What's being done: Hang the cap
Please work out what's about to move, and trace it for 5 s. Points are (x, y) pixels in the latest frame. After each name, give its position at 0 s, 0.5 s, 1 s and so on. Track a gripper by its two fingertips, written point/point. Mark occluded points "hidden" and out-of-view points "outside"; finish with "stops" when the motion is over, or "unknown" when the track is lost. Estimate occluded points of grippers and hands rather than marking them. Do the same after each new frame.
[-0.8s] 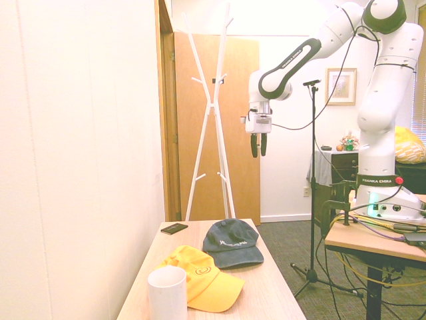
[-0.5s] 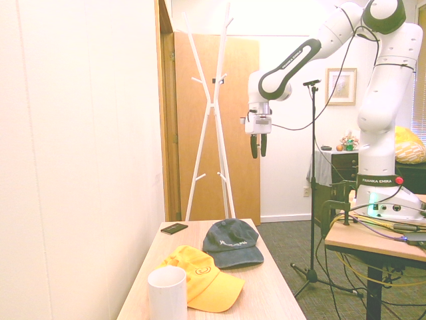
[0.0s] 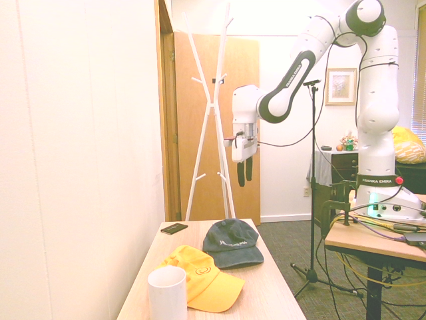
dark blue baseball cap: (232, 243) (232, 243) (232, 243) (232, 243) (232, 243) (227, 206) (222, 163) (215, 99) (216, 84) (217, 94) (218, 98)
robot gripper: (242, 186)/(249, 180) (224, 226)/(230, 216) (224, 226)/(229, 218) (224, 226)/(227, 221) (224, 226)/(226, 223) (223, 189)/(225, 186) (221, 147)/(223, 145) (216, 90)/(217, 88) (213, 76)/(214, 74) (207, 86)/(208, 84) (204, 90)/(208, 84)

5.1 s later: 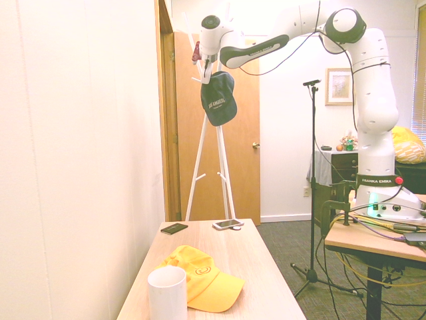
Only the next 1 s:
robot gripper: (204, 90)/(208, 83) (200, 89)/(205, 80) (199, 82)/(204, 77)

